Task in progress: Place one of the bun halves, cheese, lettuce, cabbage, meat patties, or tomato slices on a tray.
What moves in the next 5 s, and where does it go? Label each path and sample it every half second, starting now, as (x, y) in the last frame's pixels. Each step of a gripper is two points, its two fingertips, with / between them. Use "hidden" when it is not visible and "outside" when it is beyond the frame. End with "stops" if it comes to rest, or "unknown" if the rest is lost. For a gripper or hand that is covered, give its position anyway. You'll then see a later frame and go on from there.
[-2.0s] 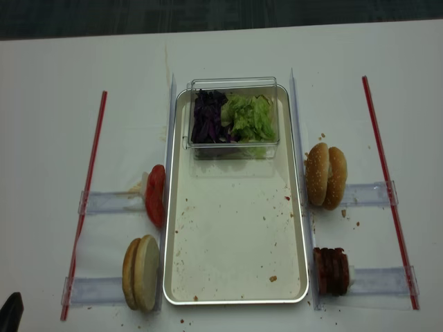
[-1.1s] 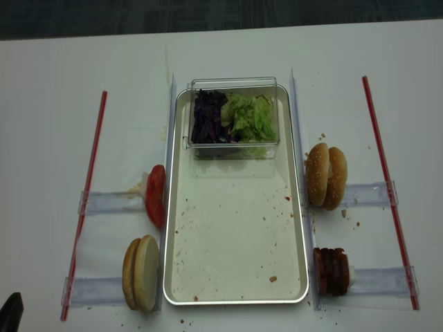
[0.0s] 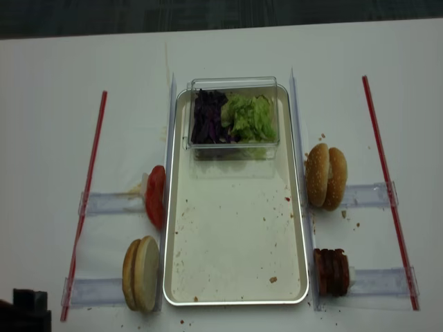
plain bottom bun half: (146, 273) (146, 273) (146, 273) (146, 273) (146, 273) (146, 273) (146, 273) (145, 274) (146, 274) (147, 269) (154, 232)
black robot gripper: (43, 330)/(28, 329) (60, 325)/(41, 320) (61, 287)/(43, 282) (89, 252)/(70, 247) (128, 262)/(108, 257) (160, 277)/(136, 272) (169, 282)/(143, 278) (166, 281)/(141, 276) (160, 277)/(141, 273) (156, 268)/(143, 266) (163, 233)/(148, 230)

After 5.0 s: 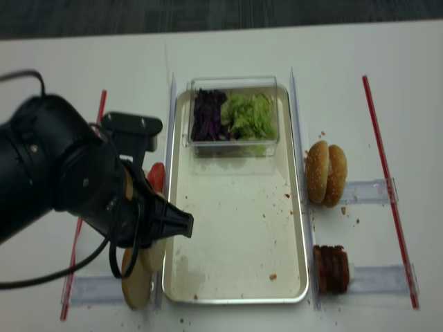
plain bottom bun half: (154, 232) (155, 219) (181, 201) (204, 201) (225, 217) (234, 226) (240, 231) stops
black robot gripper: (163, 233)/(148, 230) (164, 220)/(149, 217) (184, 206)/(170, 202) (204, 206)/(191, 202) (224, 220)/(212, 216) (232, 223)/(213, 223) (235, 224)/(209, 227) (238, 216)/(210, 218) (241, 193)/(211, 199) (202, 201)/(177, 211) (164, 215)/(143, 225)

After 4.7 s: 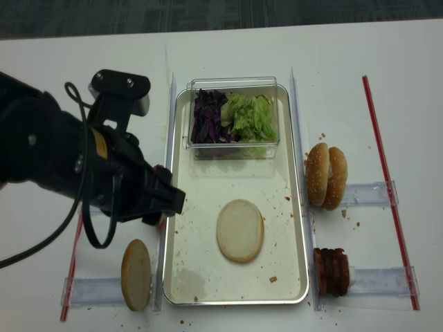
black robot gripper: (173, 213)/(154, 223) (157, 217)/(134, 227) (97, 211)/(75, 212) (58, 219)/(36, 216) (42, 271)/(22, 270) (28, 311)/(16, 311) (25, 294)/(20, 294) (20, 296)/(15, 296) stops

